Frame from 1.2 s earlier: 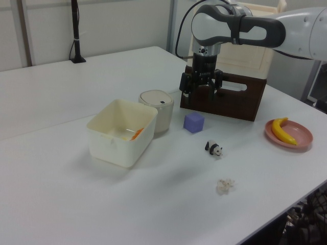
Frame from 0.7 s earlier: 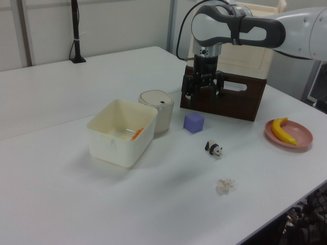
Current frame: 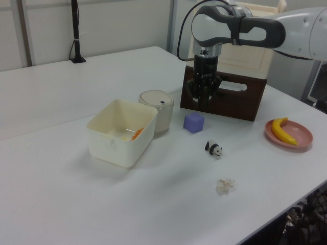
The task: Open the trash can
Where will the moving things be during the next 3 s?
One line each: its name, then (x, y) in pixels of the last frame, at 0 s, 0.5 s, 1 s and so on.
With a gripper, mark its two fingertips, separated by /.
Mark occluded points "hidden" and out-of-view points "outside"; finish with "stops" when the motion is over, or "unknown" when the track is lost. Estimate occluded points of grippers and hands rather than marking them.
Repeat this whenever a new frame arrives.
gripper: (206, 106)/(197, 107) (193, 104)/(193, 104) (178, 94)/(178, 94) (168, 99)/(168, 99) (167, 98)/(167, 98) (180, 86)/(179, 86) (204, 90)/(188, 92)

